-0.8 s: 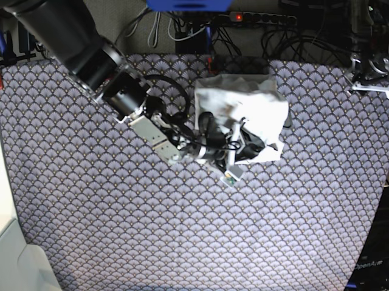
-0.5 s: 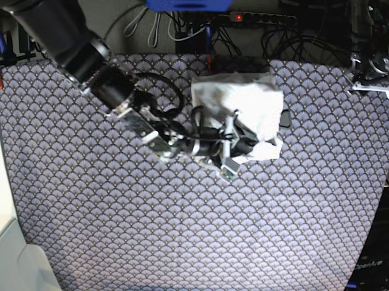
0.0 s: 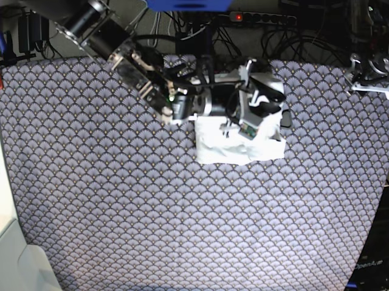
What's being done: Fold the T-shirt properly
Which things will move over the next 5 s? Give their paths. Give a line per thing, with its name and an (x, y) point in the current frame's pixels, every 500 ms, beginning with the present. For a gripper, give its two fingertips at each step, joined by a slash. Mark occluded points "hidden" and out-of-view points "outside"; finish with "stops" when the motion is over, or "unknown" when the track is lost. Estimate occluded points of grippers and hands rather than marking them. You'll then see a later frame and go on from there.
white folded T-shirt: (239, 119) (239, 119) (239, 119) (239, 119) (239, 119) (236, 122) (226, 131) (216, 139) (204, 147) (189, 153) (190, 154)
robot's left gripper: (360, 75)/(349, 87) (348, 80)/(337, 92) (332, 89)/(317, 101) (308, 113)/(281, 121) (282, 108)/(256, 118) (272, 106)/(243, 115) (256, 113)/(249, 115) (246, 143)/(239, 141) (215, 158)/(211, 152) (197, 176)/(192, 159) (204, 195)/(189, 158)
robot's right gripper: (283, 98)/(279, 107) (274, 95)/(269, 102) (270, 83)/(263, 100) (232, 99)/(222, 115) (224, 96)/(214, 111) (224, 97)/(213, 112) (214, 103)/(203, 118) (173, 131)/(160, 142) (136, 138)/(121, 147) (131, 129)/(116, 136) (131, 129)/(116, 137)

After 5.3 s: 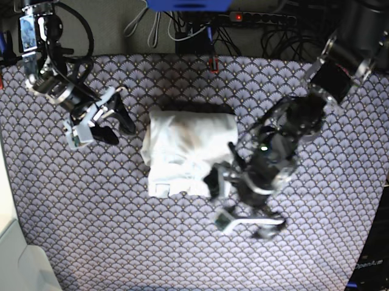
robot's left gripper: (243, 234)/(212, 202) (364, 135)/(354, 134) (367, 86)/(367, 86) (363, 79)/(363, 79) (343, 45)/(343, 45) (340, 30)/(340, 30) (322, 34)/(322, 34) (302, 33)/(302, 33) (299, 16)/(299, 15) (269, 8)/(269, 8) (259, 18)/(259, 18)
robot's right gripper: (135, 132)/(120, 141) (194, 140)/(179, 153) (185, 135)/(180, 139) (198, 143)/(197, 144) (241, 153)/(240, 154) (225, 161)/(224, 162) (200, 131)/(199, 132) (121, 75)/(119, 76) (104, 21)/(103, 22) (109, 11)/(108, 11) (106, 22)/(105, 22)

